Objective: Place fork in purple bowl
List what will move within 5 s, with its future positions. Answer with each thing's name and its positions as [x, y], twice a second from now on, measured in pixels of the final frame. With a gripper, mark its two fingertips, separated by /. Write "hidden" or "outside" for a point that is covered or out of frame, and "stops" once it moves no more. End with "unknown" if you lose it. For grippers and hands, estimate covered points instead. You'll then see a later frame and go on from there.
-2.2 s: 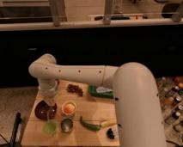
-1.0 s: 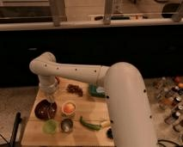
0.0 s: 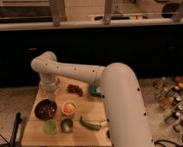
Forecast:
clear plastic fork: [51, 106] [49, 107] [46, 108] [44, 109] [43, 110] [42, 110] [42, 110] [43, 110] [45, 108] [46, 107] [46, 107]
robot's right gripper: [52, 101]/[50, 101] [49, 102]/[48, 102] [46, 103]/[45, 103] [45, 103]/[43, 104] [42, 105]/[41, 105] [43, 105]/[41, 106] [45, 105]/[39, 106] [51, 105]/[33, 107] [53, 104]/[31, 107] stops

